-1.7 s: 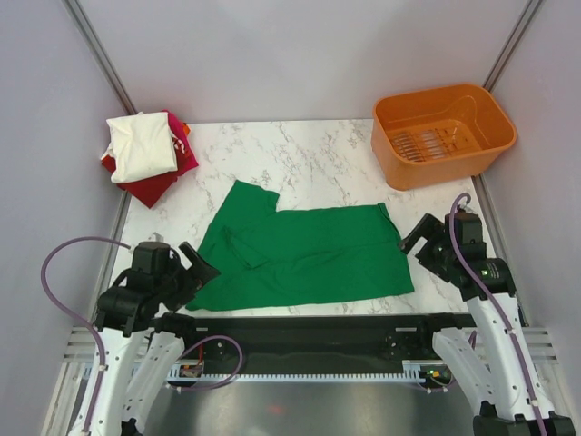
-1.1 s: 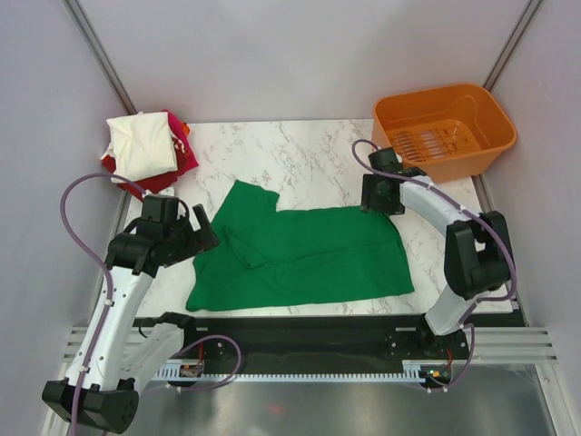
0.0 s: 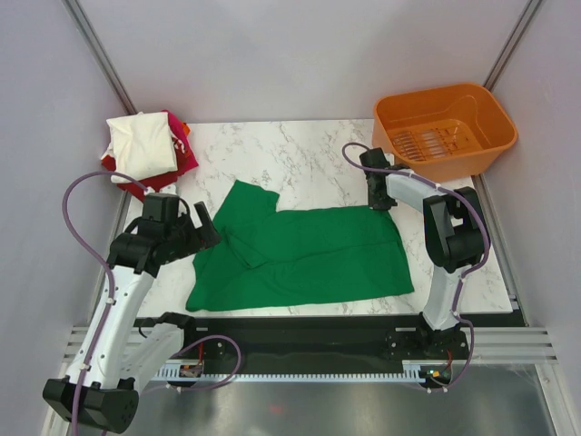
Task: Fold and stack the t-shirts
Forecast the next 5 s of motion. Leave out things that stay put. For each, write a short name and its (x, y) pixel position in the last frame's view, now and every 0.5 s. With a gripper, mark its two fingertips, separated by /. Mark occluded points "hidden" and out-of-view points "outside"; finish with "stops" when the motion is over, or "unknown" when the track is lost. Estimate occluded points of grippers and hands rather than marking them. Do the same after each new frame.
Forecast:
green t-shirt: (296, 253) (296, 252) (296, 252) (296, 250) (295, 238) (295, 227) (296, 235) (297, 243) (298, 250) stops
robot's left gripper: (189, 249)/(219, 237) (204, 211)/(233, 200) (223, 196)/(247, 190) (226, 188)/(240, 186) (238, 182)/(238, 182) (238, 154)/(238, 154) (219, 174)/(219, 174) (213, 224)/(213, 224) (211, 245)/(211, 245) (197, 274)/(227, 262) (201, 256)/(230, 246)
robot's right gripper: (384, 209)/(384, 209) (386, 196)/(386, 196) (381, 199)/(381, 199) (379, 198)/(379, 198) (379, 198)/(379, 198) (391, 180)/(391, 180) (394, 193)/(394, 193) (400, 204)/(400, 204) (405, 226)/(405, 226) (395, 231)/(424, 241) (373, 221)/(402, 227)

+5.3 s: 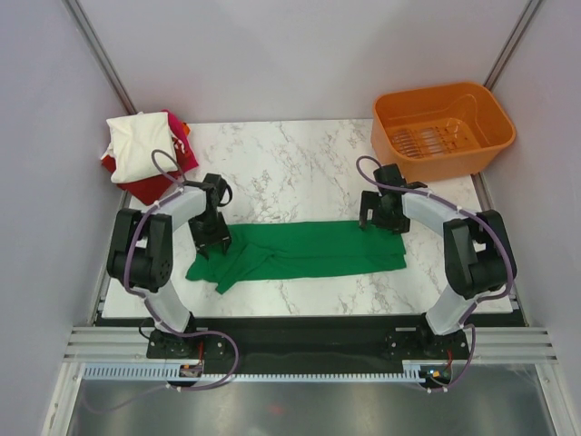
green t-shirt: (294, 251) (293, 237) (282, 227) (282, 228) (282, 229) (282, 229) (282, 229) (282, 229) (282, 229) (282, 230) (283, 238)
robot's left gripper: (207, 258)/(223, 253) (226, 217)/(226, 217) (271, 162)/(281, 159) (264, 123)/(290, 120) (248, 252)/(274, 252) (240, 297)/(259, 292) (246, 311)/(261, 305) (259, 310)/(260, 310) (260, 310)/(260, 310) (260, 310)/(260, 310) (262, 321)/(262, 321)
robot's right gripper: (364, 228)/(392, 232) (341, 240)/(369, 241) (271, 314)/(296, 305) (281, 298)/(309, 286) (315, 299)/(343, 291) (314, 299)/(341, 294) (316, 307)/(336, 303) (312, 309)/(335, 305) (309, 312)/(318, 311) (315, 316)/(315, 316) (322, 322)/(322, 322)

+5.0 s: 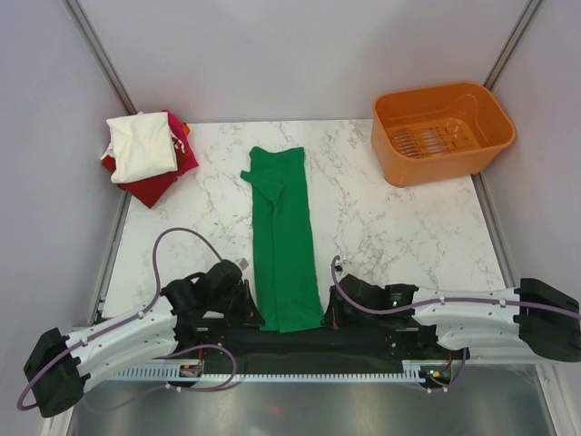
green t-shirt: (283, 240) (281, 214) (281, 208) (279, 205) (278, 205) (278, 205) (278, 205) (278, 205) (282, 212) (285, 223) (290, 232)
robot's left gripper: (263, 322)/(263, 322) (271, 272)/(271, 272) (261, 226)/(261, 226) (254, 217)/(254, 217) (249, 188)/(271, 179) (227, 208)/(251, 199) (211, 242)/(236, 235) (211, 246)/(236, 240) (211, 246)/(236, 239) (212, 245)/(236, 239) (223, 258)/(247, 251)
robot's right gripper: (323, 322)/(323, 322) (310, 255)/(310, 255) (317, 220)/(317, 220) (308, 207)/(308, 207) (300, 180)/(321, 179) (303, 232)/(321, 230) (302, 235)/(317, 233) (302, 245)/(313, 243) (313, 252)/(313, 252) (316, 280)/(316, 280) (307, 288)/(322, 289)

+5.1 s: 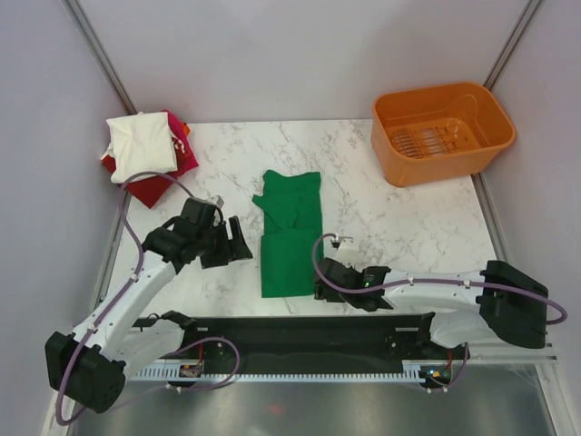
green t-shirt: (291, 234) (291, 234) (291, 234) (291, 234) (291, 234) (291, 237) (292, 239) (295, 222) (294, 221) stops
robot's left gripper: (228, 261)/(251, 255) (234, 282)/(257, 275) (236, 291)/(258, 284) (245, 303)/(265, 297) (263, 291)/(275, 286) (268, 291)/(268, 291) (271, 277)/(271, 277) (274, 230)/(275, 230) (272, 203)/(272, 203) (272, 193)/(279, 191) (251, 165)/(270, 157)
robot's right gripper: (315, 289)/(331, 290) (322, 288)/(337, 288) (323, 287)/(326, 287) (321, 287)/(321, 287) (321, 289)/(321, 289) (321, 292)/(321, 292) (315, 283)/(315, 283) (327, 229)/(327, 229) (325, 204)/(325, 204) (320, 191)/(325, 191) (321, 146)/(345, 148)

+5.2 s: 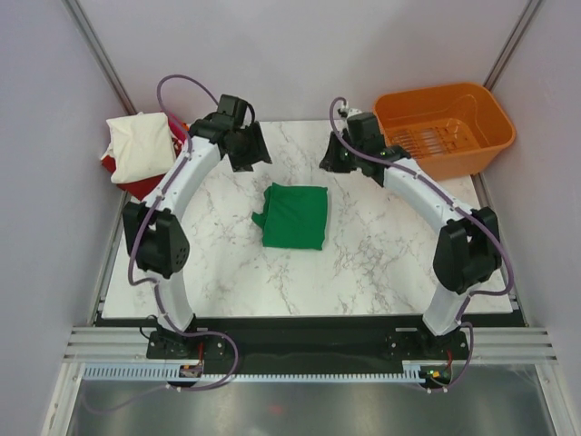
green t-shirt: (294, 217) (294, 216) (293, 215) (293, 215) (293, 215) (289, 213) (287, 212) (288, 212) (289, 212) (287, 204) (284, 196)
robot's left gripper: (254, 169)/(272, 162) (285, 195)/(299, 191) (254, 194)/(266, 190) (267, 173)/(280, 170) (282, 193)/(293, 191) (266, 194)/(278, 191) (246, 178)/(269, 172) (240, 224)/(267, 219) (249, 225)/(275, 217) (273, 213)/(280, 210) (269, 190)/(269, 190)
robot's right gripper: (322, 165)/(324, 165) (303, 200)/(303, 200) (305, 214)/(305, 214) (304, 210)/(304, 210) (309, 243)/(309, 243) (314, 259)/(314, 259) (305, 243)/(305, 243) (314, 255)/(314, 255) (318, 262)/(318, 262) stops

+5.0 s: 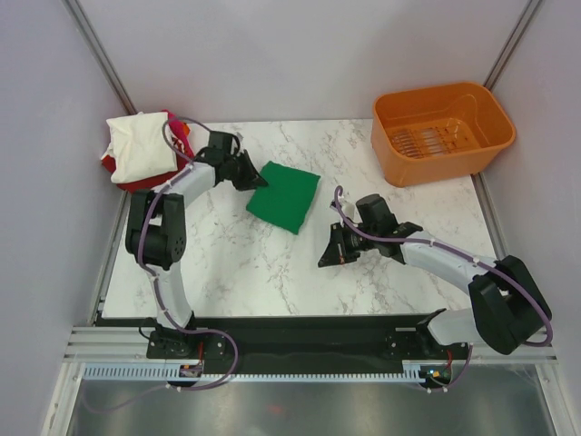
green t-shirt: (284, 196) (249, 162) (207, 132) (156, 131) (145, 138) stops
robot's left gripper: (266, 185)/(266, 185) (234, 144)/(234, 144) (197, 111)/(197, 111) (120, 125)/(120, 125) (114, 136)/(117, 132) (106, 147)/(118, 130) (103, 150)/(118, 128) (90, 167)/(105, 141) (104, 185)/(118, 155) (182, 220)/(204, 207) (204, 231)/(236, 231)
robot's right gripper: (319, 264)/(319, 264) (319, 263)/(319, 263) (319, 264)/(319, 264) (317, 264)/(317, 264) (318, 266)/(318, 266) (318, 266)/(318, 266) (317, 267)/(317, 267) (309, 275)/(318, 272) (301, 255)/(312, 244) (318, 232)/(331, 212) (326, 237)/(338, 216)

